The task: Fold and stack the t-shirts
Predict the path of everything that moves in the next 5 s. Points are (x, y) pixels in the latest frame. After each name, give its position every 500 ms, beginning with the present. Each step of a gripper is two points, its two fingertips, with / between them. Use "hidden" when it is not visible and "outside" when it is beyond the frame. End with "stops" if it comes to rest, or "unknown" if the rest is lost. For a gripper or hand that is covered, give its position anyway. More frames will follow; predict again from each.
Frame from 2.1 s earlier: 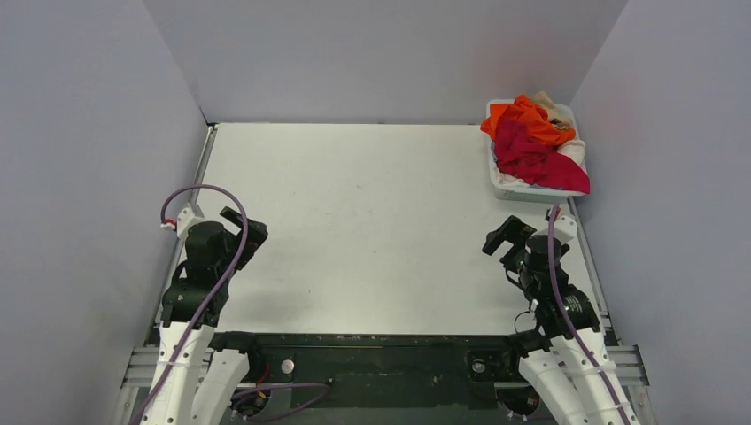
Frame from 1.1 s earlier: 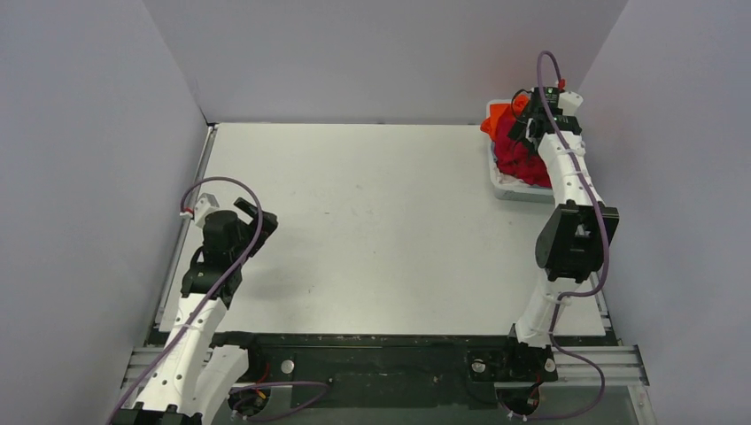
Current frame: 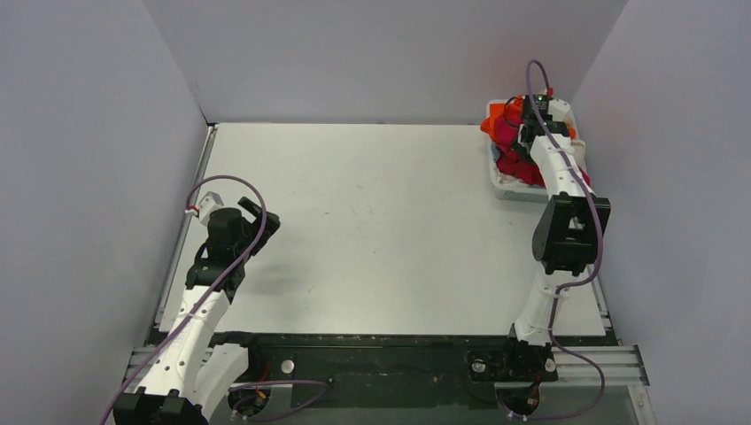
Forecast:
crimson t-shirt: (536, 158) (539, 149) (549, 129) (538, 128) (506, 148) (422, 217) (387, 250) (387, 250) (387, 251) (384, 254) (383, 255)
robot's left gripper: (253, 239)/(275, 215) (253, 239)/(275, 215) (253, 238)/(274, 214) (253, 238)/(275, 214) (255, 239)/(276, 215) (244, 259)/(264, 232) (274, 261)/(295, 238) (297, 255)/(319, 240) (317, 246)/(317, 246) (310, 247)/(310, 247) (308, 248)/(308, 248)
robot's right gripper: (526, 152)/(527, 152) (557, 120)/(557, 120) (595, 85)/(595, 85) (634, 31)/(634, 31) (483, 24)/(483, 24) (416, 133)/(416, 133) (474, 224)/(506, 233) (427, 247)/(457, 245) (416, 248)/(443, 246) (401, 252)/(418, 250) (412, 255)/(413, 255)

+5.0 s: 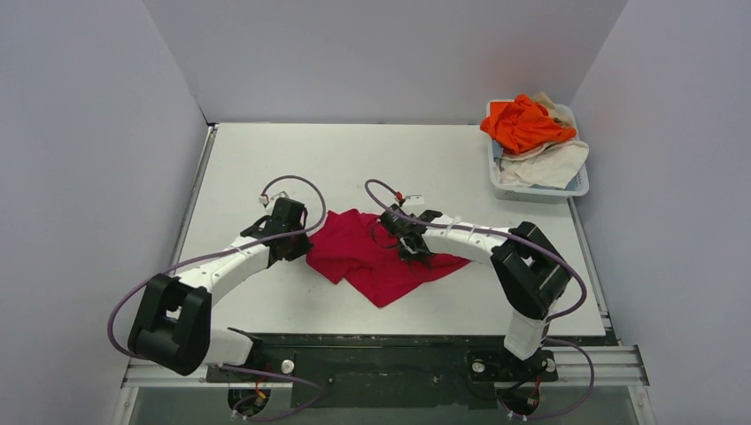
crimson t-shirt: (383, 255) (376, 245) (371, 196) (367, 204) (381, 239) (393, 269) (393, 269) (391, 268) (380, 265) (384, 265) (386, 266)
robot's left gripper: (307, 248)/(307, 248) (299, 219)/(299, 219) (223, 135)/(223, 135) (100, 114)/(100, 114) (256, 94)/(257, 93) (290, 162)/(315, 154) (332, 257)/(361, 252) (319, 298)/(348, 289) (253, 278)/(277, 257) (291, 247)/(319, 230) (300, 292)/(330, 279)
robot's right gripper: (413, 254)/(413, 254) (447, 210)/(447, 210) (504, 137)/(504, 137) (571, 131)/(571, 131) (484, 110)/(484, 110) (438, 162)/(470, 164) (419, 219)/(451, 220) (415, 237)/(444, 243) (431, 226)/(457, 237) (438, 226)/(465, 239) (442, 230)/(469, 242)

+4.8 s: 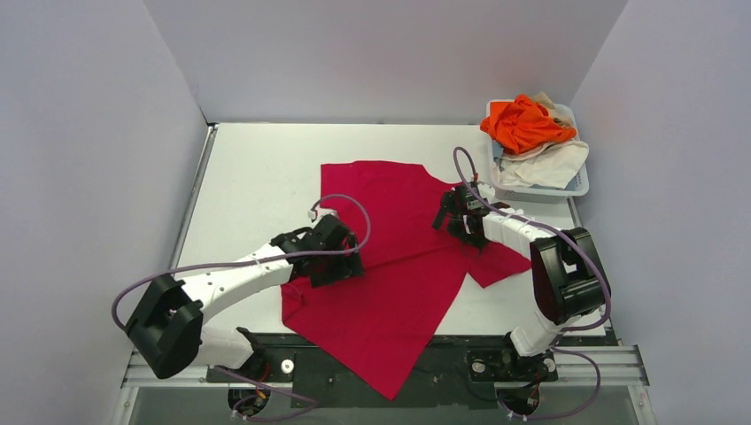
crimson t-shirt: (386, 265) (386, 267) (386, 267) (380, 261) (374, 242) (374, 242) (374, 241) (374, 240) (380, 228) stops
robot's left gripper: (332, 280)/(363, 272) (227, 288)/(245, 260) (286, 282)/(311, 261) (282, 276)/(304, 253) (286, 180)/(309, 166) (278, 181)/(306, 171) (274, 221)/(300, 205) (272, 219)/(296, 201) (269, 220)/(292, 201) (235, 240)/(257, 213) (247, 297)/(263, 275)
robot's right gripper: (440, 229)/(467, 241) (445, 233)/(473, 245) (427, 221)/(458, 225) (406, 198)/(433, 203) (437, 235)/(463, 250) (432, 199)/(462, 211) (432, 203)/(460, 212) (437, 190)/(462, 200) (438, 163)/(461, 177) (418, 166)/(449, 174) (422, 271)/(455, 271)

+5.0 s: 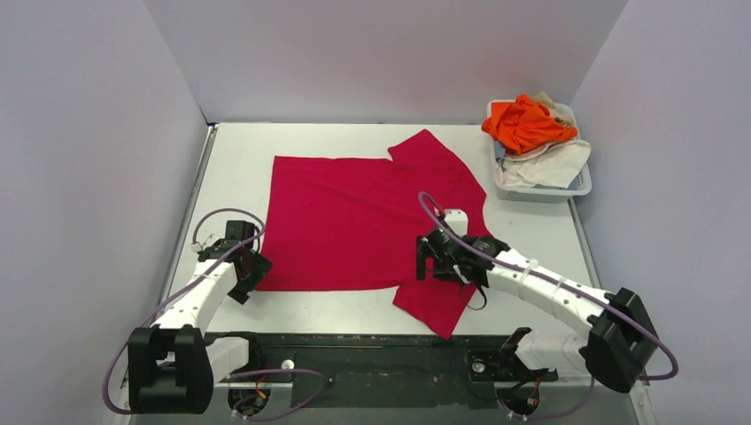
crimson t-shirt: (380, 228) (380, 228) (380, 228) (380, 231) (379, 234) (378, 216) (378, 212) (378, 211) (378, 211) (379, 224) (379, 251)
robot's left gripper: (247, 297)/(264, 275) (255, 284)/(255, 284) (255, 284)/(255, 284) (254, 290)/(254, 290) (250, 288)/(250, 288) (252, 257)/(252, 257) (255, 244)/(255, 244) (239, 236)/(253, 210) (283, 247)/(305, 227) (276, 260)/(298, 239) (266, 290)/(290, 268)
robot's right gripper: (421, 270)/(455, 270) (425, 300)/(458, 298) (429, 326)/(440, 323) (439, 330)/(439, 330) (441, 309)/(441, 309) (450, 231)/(450, 231) (441, 201)/(441, 201) (430, 189)/(462, 184) (433, 240)/(463, 247) (443, 254)/(470, 267) (451, 290)/(480, 304)

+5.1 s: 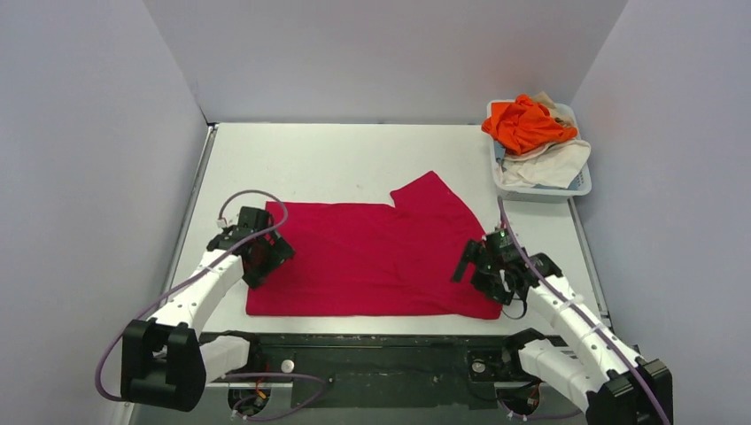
crimson t-shirt: (379, 255) (379, 255) (379, 255) (379, 255) (379, 255) (379, 255) (379, 260) (377, 268) (376, 272) stops
robot's left gripper: (265, 279)/(290, 257) (253, 206)/(275, 189) (253, 209)/(271, 197) (257, 210)/(267, 202) (267, 209)/(277, 201) (277, 207)/(277, 207) (275, 210)/(275, 210) (266, 244)/(266, 244) (255, 250)/(255, 250) (233, 275)/(255, 254) (276, 250)/(302, 232)
robot's right gripper: (451, 276)/(481, 291) (428, 166)/(458, 173) (417, 167)/(442, 171) (414, 177)/(431, 178) (416, 178)/(429, 180) (423, 181)/(423, 181) (433, 187)/(433, 187) (448, 232)/(448, 232) (453, 250)/(453, 250) (440, 299)/(466, 296) (429, 250)/(459, 257)

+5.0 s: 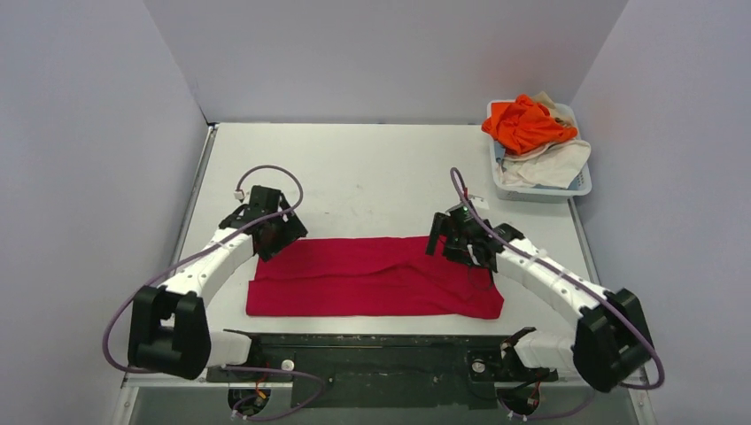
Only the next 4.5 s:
crimson t-shirt: (375, 276) (378, 274) (374, 250) (375, 237) (375, 227) (375, 227) (375, 227) (375, 228) (375, 234) (375, 214)
robot's left gripper: (278, 252)/(303, 234) (287, 265)/(312, 249) (319, 286)/(347, 272) (363, 289)/(391, 274) (362, 263)/(393, 251) (318, 303)/(349, 294) (331, 313)/(346, 309) (342, 310)/(342, 310) (340, 315)/(340, 315) (339, 256)/(339, 256)
robot's right gripper: (428, 250)/(459, 257) (434, 250)/(461, 266) (393, 158)/(414, 174) (363, 127)/(376, 145) (367, 112)/(389, 127) (403, 221)/(434, 228) (408, 296)/(432, 302) (409, 311)/(411, 311) (408, 320)/(408, 320) (403, 255)/(403, 255)

